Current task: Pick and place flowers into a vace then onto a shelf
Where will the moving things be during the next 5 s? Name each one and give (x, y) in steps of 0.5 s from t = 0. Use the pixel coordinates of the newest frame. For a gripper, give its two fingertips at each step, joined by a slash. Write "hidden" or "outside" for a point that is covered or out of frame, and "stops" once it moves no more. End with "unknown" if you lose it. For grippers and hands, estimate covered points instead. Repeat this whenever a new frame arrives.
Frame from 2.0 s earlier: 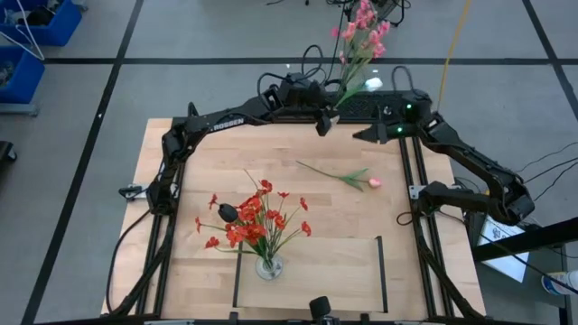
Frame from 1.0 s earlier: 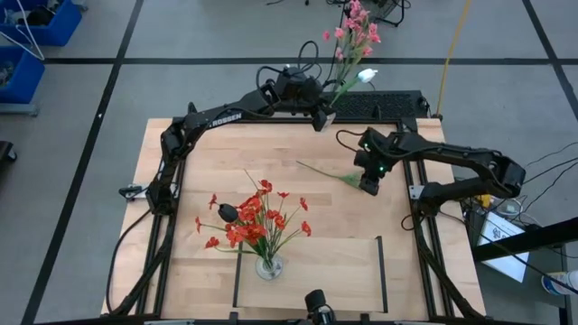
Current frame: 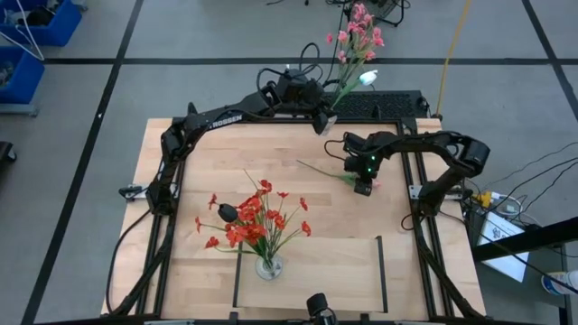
pink tulip: (348, 177) (350, 175) (363, 167) (378, 141) (388, 123) (384, 121) (376, 129) (371, 126) (373, 114) stops
clear glass vase: (327, 119) (327, 120) (327, 121) (327, 122) (329, 125) (333, 130) (333, 131) (332, 130) stops
pink blossom bunch: (351, 53) (352, 54) (353, 56) (355, 58) (364, 66) (376, 82) (379, 84) stops
white tulip: (350, 90) (350, 91) (350, 93) (351, 95) (354, 104) (360, 114) stops
robot's left gripper: (334, 105)/(337, 112) (334, 106)/(337, 112) (332, 107)/(336, 114) (331, 107)/(335, 114) (334, 114)/(337, 121) (339, 122)/(342, 130) (340, 124)/(343, 132) (337, 118)/(340, 127) (339, 121)/(342, 129) (337, 117)/(341, 125) (336, 116)/(340, 124)
robot's right gripper: (360, 194)/(361, 190) (365, 186)/(365, 186) (375, 169)/(375, 169) (380, 140)/(380, 140) (400, 121)/(400, 121) (393, 123)/(393, 123) (385, 127)/(385, 127) (385, 116)/(385, 116) (374, 108)/(374, 108) (373, 110)/(373, 110) (376, 106)/(376, 106)

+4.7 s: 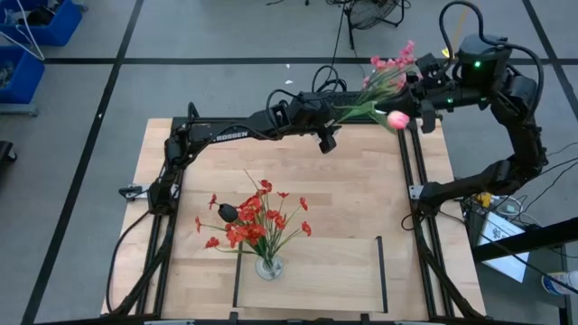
pink tulip: (376, 113) (377, 113) (368, 114) (374, 116) (372, 122) (373, 129) (374, 133) (375, 132) (375, 131) (373, 130) (369, 130)
pink blossom bunch: (380, 84) (380, 85) (380, 86) (380, 86) (380, 86) (381, 86) (382, 87) (384, 93) (385, 95) (385, 97) (385, 101)
robot's right gripper: (375, 107)/(375, 107) (376, 106)/(376, 106) (378, 104)/(378, 104) (375, 108)/(375, 108) (371, 117)/(371, 117) (373, 123)/(373, 123) (373, 126)/(373, 126) (373, 124)/(373, 124) (373, 124)/(373, 124) (369, 125)/(369, 125) (367, 125)/(367, 125)

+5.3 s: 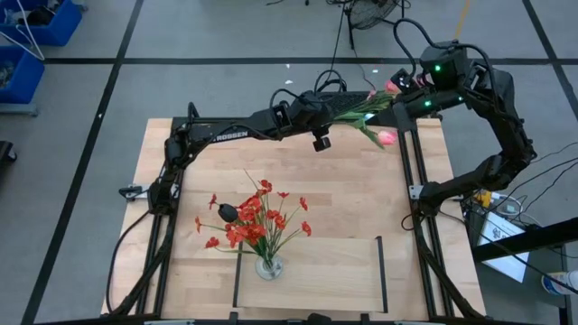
pink tulip: (367, 130) (359, 127) (351, 125) (357, 123) (352, 135) (358, 114) (363, 102) (362, 88) (359, 52) (364, 54) (345, 76)
clear glass vase: (322, 122) (322, 121) (322, 120) (322, 120) (322, 120) (325, 117) (328, 114) (331, 111) (333, 107) (331, 106) (325, 100)
pink blossom bunch: (385, 101) (385, 105) (385, 109) (385, 105) (380, 105) (379, 81) (379, 65) (368, 52) (340, 30) (309, 25) (302, 23)
white tulip: (353, 116) (353, 116) (352, 116) (354, 115) (356, 117) (357, 101) (359, 89) (356, 79) (350, 60) (340, 59) (336, 54)
robot's left gripper: (330, 112)/(333, 121) (332, 111)/(335, 120) (333, 109)/(336, 118) (335, 110)/(338, 119) (332, 110)/(336, 119) (333, 105)/(337, 113) (336, 101)/(340, 109) (336, 96)/(340, 103) (341, 88)/(343, 95) (339, 89)/(341, 98) (330, 81)/(333, 90)
robot's right gripper: (366, 124)/(366, 124) (363, 127)/(363, 127) (356, 122)/(357, 122) (341, 118)/(341, 118) (326, 127)/(326, 127) (332, 97)/(334, 96) (339, 70)/(342, 65) (360, 74)/(362, 66) (359, 95)/(364, 89) (358, 98)/(362, 92) (359, 98)/(368, 92)

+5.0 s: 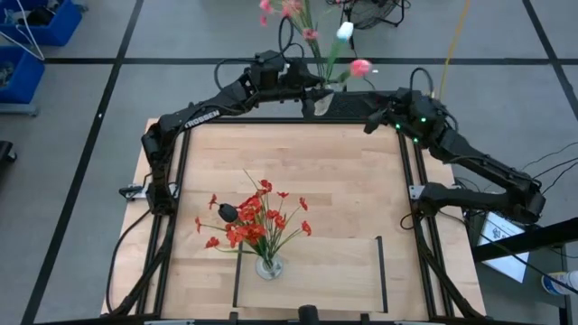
pink tulip: (345, 76) (355, 84) (364, 91) (374, 99) (377, 126) (380, 151) (384, 172) (380, 201) (348, 251) (309, 284) (295, 274)
clear glass vase: (325, 100) (326, 106) (328, 111) (329, 116) (329, 141) (330, 163) (331, 180) (331, 200) (326, 227) (321, 250) (325, 256)
pink blossom bunch: (302, 23) (308, 27) (315, 32) (322, 37) (339, 56) (354, 75) (362, 96) (366, 119) (357, 157) (351, 187) (351, 193)
white tulip: (336, 54) (339, 60) (342, 67) (345, 73) (353, 102) (359, 129) (362, 150) (364, 175) (353, 214) (344, 244) (347, 246)
robot's left gripper: (330, 81)/(333, 90) (331, 88)/(334, 97) (331, 90)/(333, 98) (337, 102)/(339, 110) (343, 127)/(343, 135) (342, 156)/(338, 165) (343, 176)/(337, 185) (346, 195)/(340, 204) (335, 233)/(326, 240) (332, 254)/(322, 261) (337, 263)/(327, 270)
robot's right gripper: (359, 98)/(368, 92) (359, 125)/(359, 125) (365, 138)/(365, 138) (372, 147)/(372, 147) (373, 150)/(373, 150) (377, 142)/(377, 142) (398, 132)/(398, 132) stops

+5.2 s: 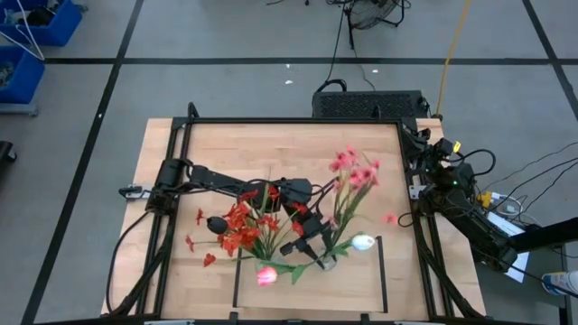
pink tulip: (289, 270) (301, 285) (314, 293) (329, 296) (346, 293) (342, 293) stops
robot's left gripper: (335, 263)/(325, 270) (336, 267)/(326, 273) (344, 261)/(329, 274) (347, 259)/(332, 273) (351, 253)/(339, 268) (350, 261)/(333, 279) (349, 252)/(331, 269) (341, 247)/(321, 260) (343, 207)/(328, 221) (326, 121)/(324, 140) (263, 110)/(263, 130)

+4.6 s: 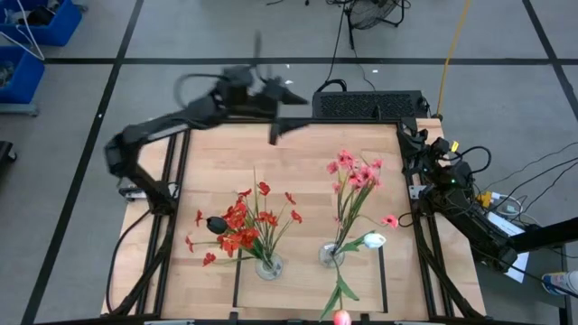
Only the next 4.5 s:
robot's left gripper: (311, 106)/(311, 126) (251, 114)/(251, 135) (219, 134)/(226, 147) (230, 158)/(231, 175) stops
robot's right gripper: (395, 132)/(395, 132) (395, 132)/(395, 132) (394, 132)/(394, 132) (383, 154)/(383, 154) (379, 158)/(379, 158) stops

